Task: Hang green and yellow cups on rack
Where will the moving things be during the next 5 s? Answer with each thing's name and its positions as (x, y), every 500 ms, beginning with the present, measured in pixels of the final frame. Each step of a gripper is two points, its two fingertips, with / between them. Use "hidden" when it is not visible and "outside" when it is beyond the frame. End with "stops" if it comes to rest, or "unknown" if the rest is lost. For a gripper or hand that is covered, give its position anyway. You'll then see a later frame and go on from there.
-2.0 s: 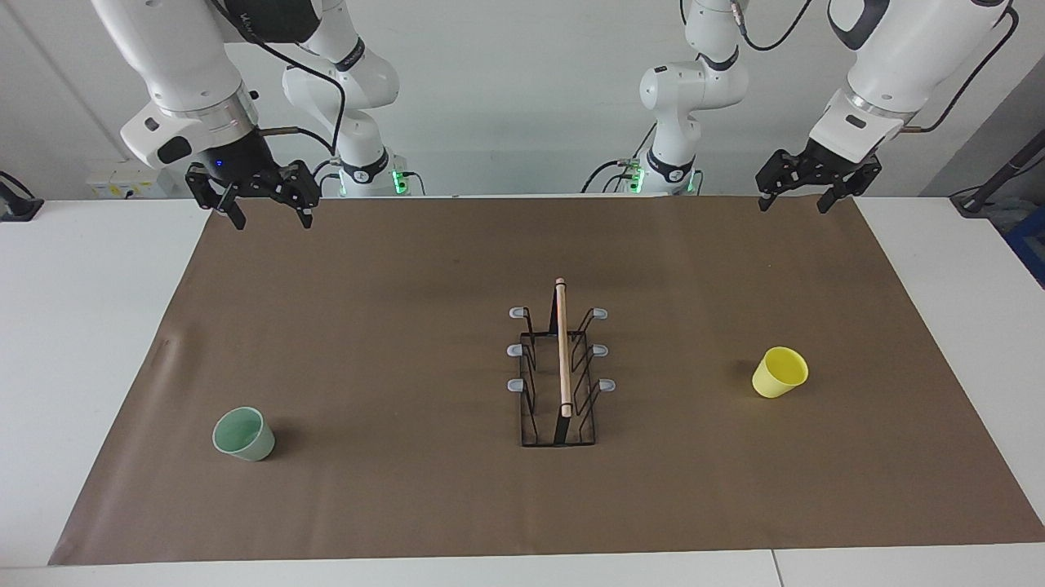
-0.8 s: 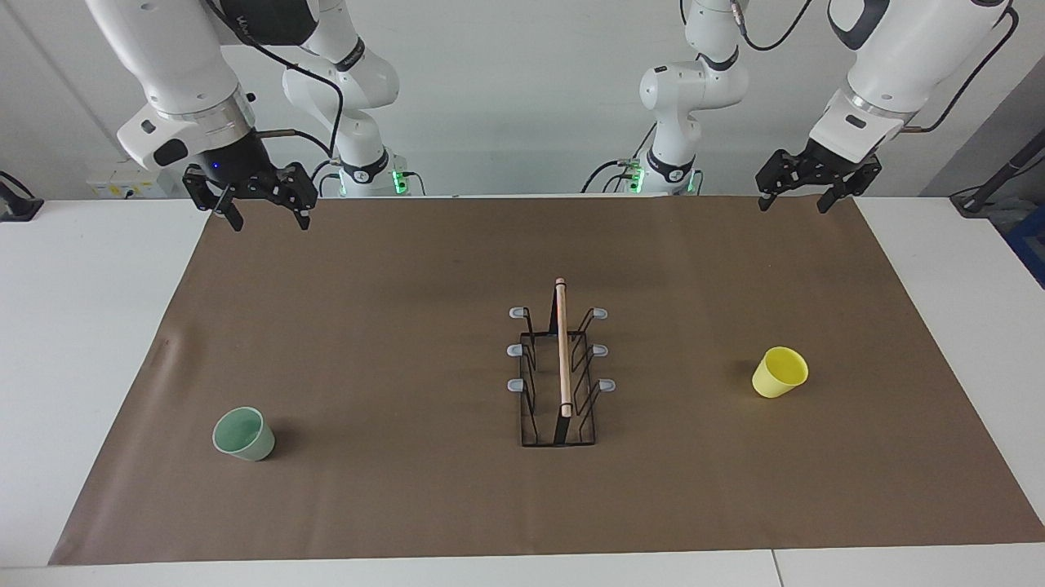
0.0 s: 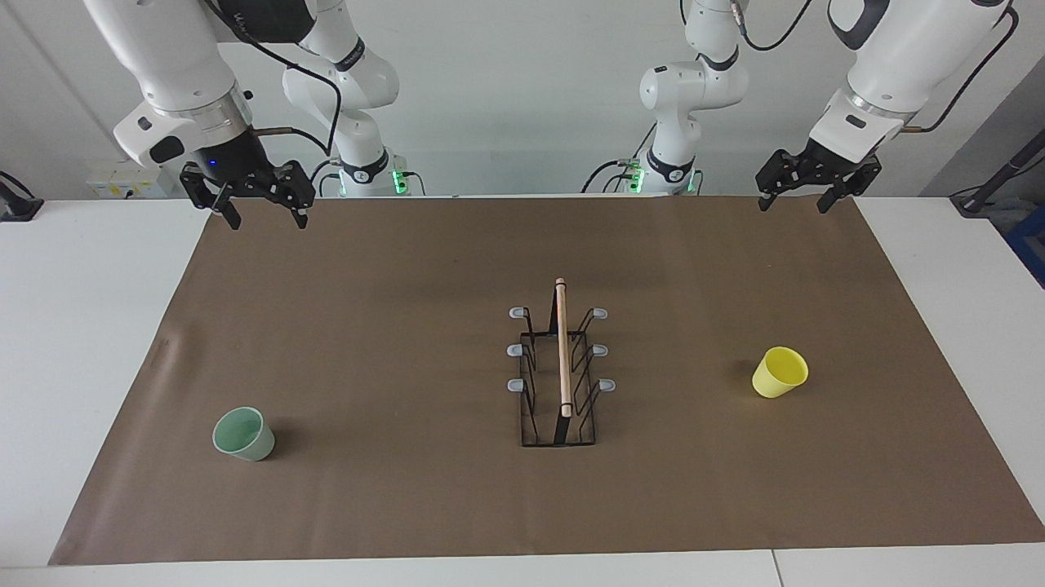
robot's left gripper: (767, 206)/(821, 207) (767, 206)/(822, 207) (770, 206)/(825, 208) (770, 206)/(825, 208) (770, 206)/(825, 208) (778, 207)/(832, 208) (823, 267)/(862, 258) (858, 314)/(849, 284) (860, 337)/(822, 307) (854, 346)/(808, 320) (836, 349)/(791, 325)
robot's right gripper: (239, 224)/(301, 223) (226, 228)/(290, 218) (239, 266)/(301, 251) (240, 300)/(283, 267) (262, 375)/(277, 333) (306, 400)/(290, 360) (317, 407)/(295, 370) (300, 413)/(279, 380) (283, 421)/(262, 390) (279, 425)/(256, 397) (277, 435)/(251, 407)

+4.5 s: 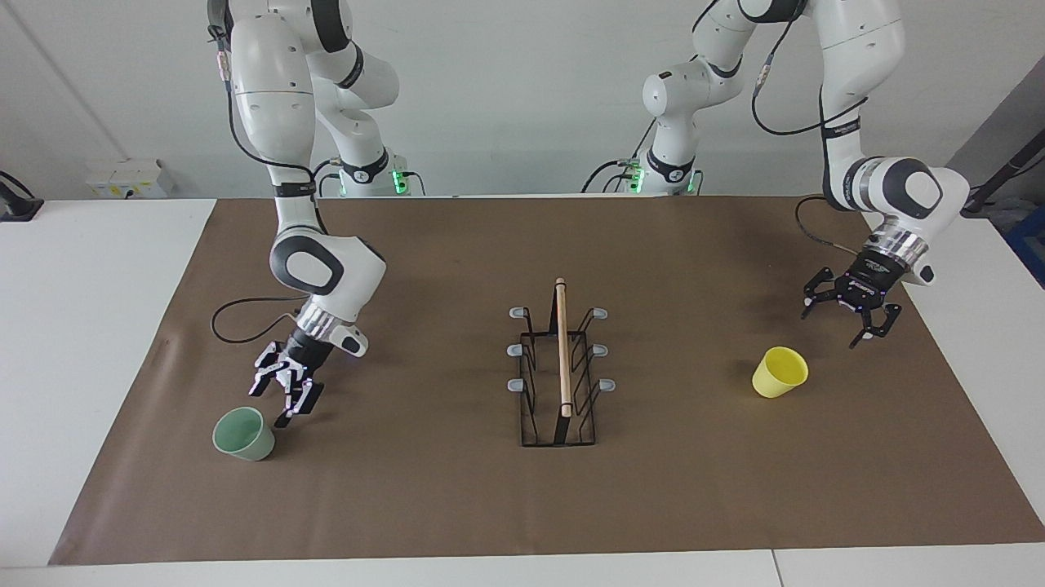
green cup: (243, 434) (243, 434) (243, 434) (243, 434) (240, 434) (245, 436) (248, 424) (248, 405) (248, 385) (247, 379) (246, 375)
robot's left gripper: (852, 346)/(807, 320) (833, 349)/(788, 326) (812, 361)/(769, 337) (814, 368)/(769, 346) (807, 376)/(761, 353) (809, 383)/(762, 361) (808, 389)/(761, 368) (802, 394)/(755, 372) (798, 396)/(752, 376) (790, 399)/(756, 383) (797, 401)/(762, 386)
robot's right gripper: (279, 425)/(256, 397) (276, 436)/(251, 408) (277, 450)/(249, 424) (273, 458)/(243, 433) (256, 461)/(231, 442) (260, 463)/(238, 446) (249, 449)/(242, 429) (251, 419)/(251, 396) (251, 419)/(251, 396) (254, 409)/(257, 385) (250, 406)/(255, 382)

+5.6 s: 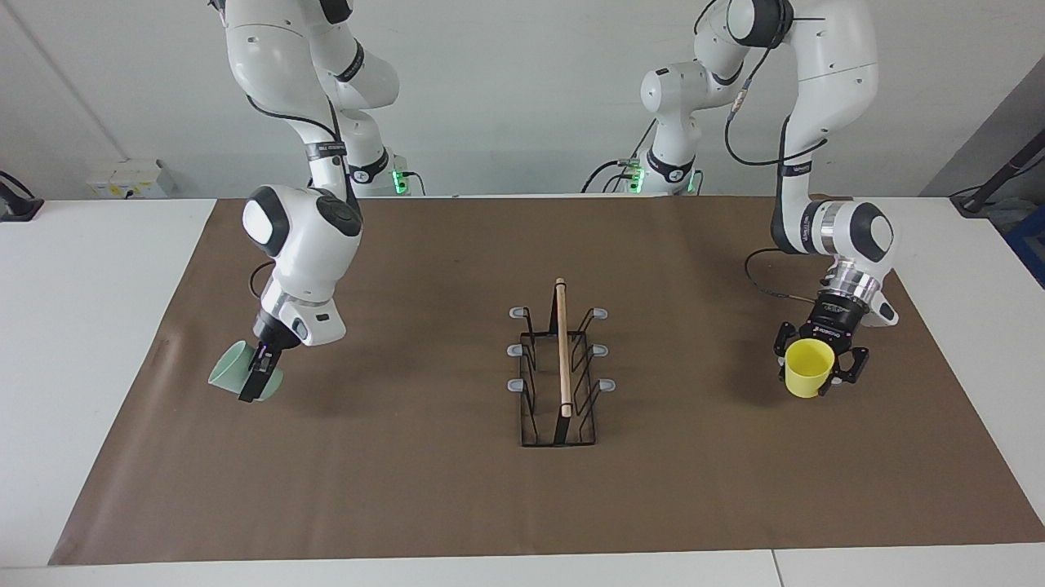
green cup: (243, 372) (244, 369) (246, 367) (247, 365) (252, 362) (256, 359) (261, 357) (263, 355) (264, 355) (275, 336) (292, 302)
yellow cup: (808, 367) (801, 362) (793, 358) (781, 350) (749, 331) (717, 311) (684, 292) (649, 285) (626, 289) stops
robot's left gripper: (823, 395)/(786, 381) (840, 396)/(804, 378) (818, 397)/(793, 373) (805, 381)/(791, 355) (758, 349)/(756, 321) (699, 313)/(703, 285) (690, 303)/(693, 277) (659, 304)/(665, 278) (640, 309)/(646, 283) stops
robot's right gripper: (244, 399)/(253, 375) (243, 397)/(255, 372) (243, 397)/(255, 372) (244, 392)/(258, 367) (246, 389)/(260, 365) (246, 389)/(260, 365) (254, 383)/(270, 358) (254, 383)/(270, 358) (260, 380)/(277, 354) (291, 331)/(305, 304) (294, 327)/(308, 300)

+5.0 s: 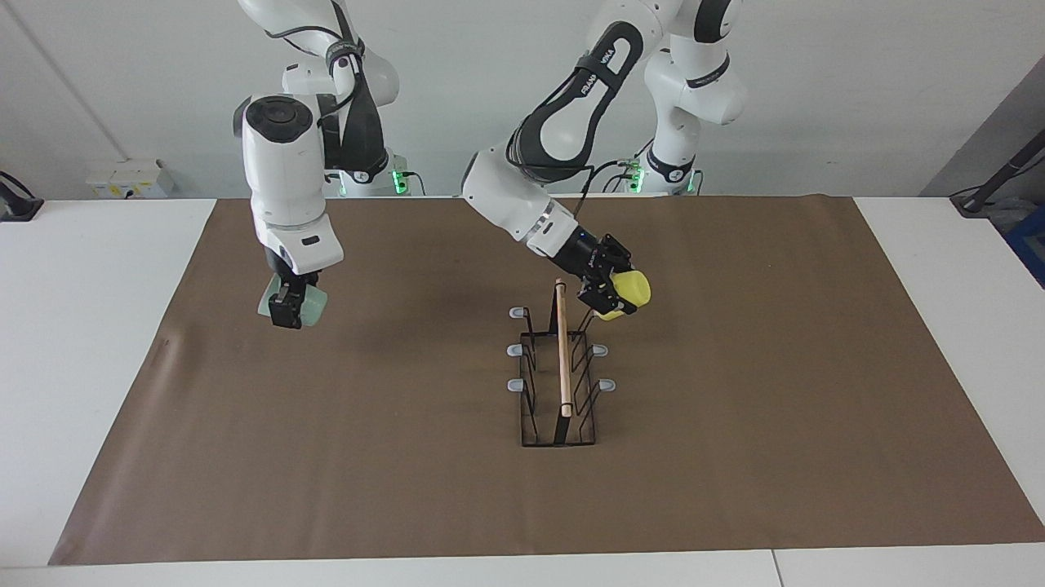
green cup: (292, 302) (295, 302) (315, 305) (331, 303) (352, 300) (399, 299) (460, 300) (498, 299) (501, 309) (513, 312) (521, 315)
yellow cup: (622, 293) (622, 297) (611, 300) (595, 323) stops
robot's left gripper: (638, 312)/(644, 287) (636, 316)/(643, 290) (624, 318)/(631, 293) (612, 319)/(623, 283) (658, 311)/(664, 275) (742, 312)/(746, 273) (778, 331)/(783, 296) (799, 335)/(811, 302) (789, 320)/(819, 298) (781, 271)/(825, 261) (784, 225)/(835, 221)
robot's right gripper: (294, 327)/(308, 300) (300, 327)/(316, 300) (309, 329)/(328, 303) (326, 328)/(348, 300) (351, 324)/(375, 295) (385, 327)/(409, 296) (462, 325)/(490, 299) (496, 324)/(523, 302) (498, 334)/(527, 311) (514, 337)/(543, 315) (517, 340)/(545, 319)

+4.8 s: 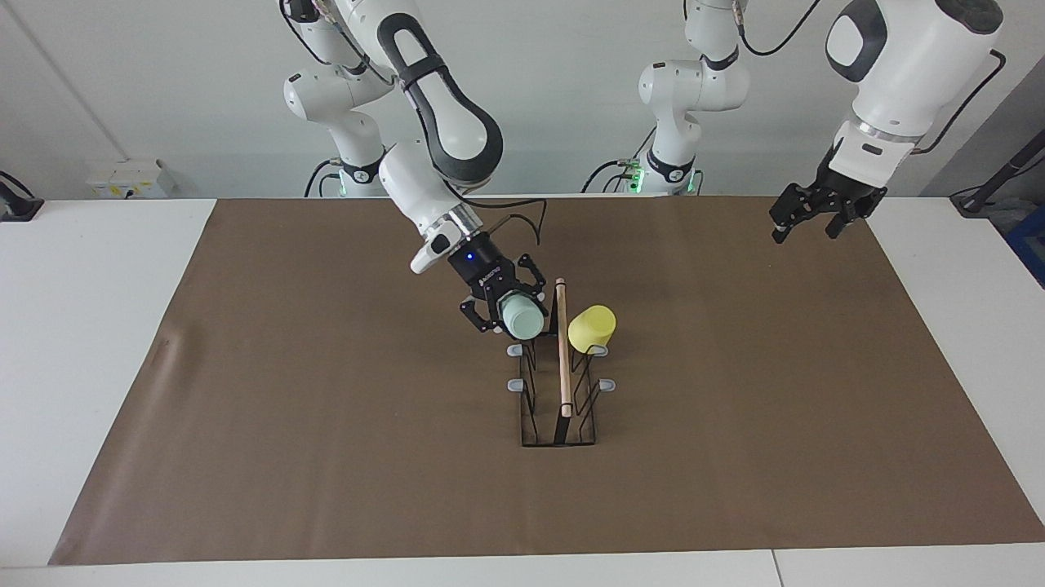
robot's left gripper: (781, 239)/(830, 234) (775, 208)/(828, 206) (774, 205)/(829, 206) (776, 205)/(830, 206) (776, 205)/(830, 206) (775, 205)/(830, 206) (775, 205)/(830, 206) (775, 205)/(830, 206) (775, 205)/(830, 206) (784, 211)/(839, 212) (782, 212)/(838, 213)
robot's right gripper: (517, 338)/(545, 317) (519, 338)/(546, 318) (513, 340)/(540, 320) (515, 339)/(542, 318) (512, 339)/(541, 317) (498, 344)/(537, 315) (475, 357)/(517, 326) (455, 370)/(497, 338) (420, 384)/(448, 345) (376, 363)/(394, 320) (328, 291)/(353, 246)

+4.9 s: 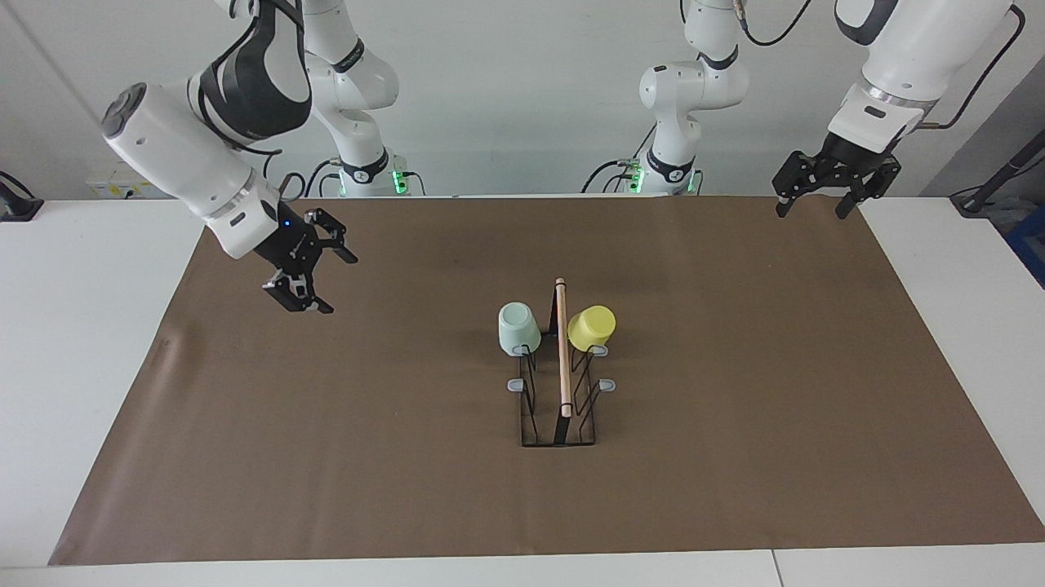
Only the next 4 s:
robot's right gripper: (331, 309)/(353, 264) (317, 266)/(354, 224) (312, 224)/(361, 199) (243, 227)/(301, 213) (232, 234)/(293, 225) (242, 243)/(302, 235) (238, 242)/(299, 233) (237, 239)/(298, 233) (237, 229)/(299, 224)

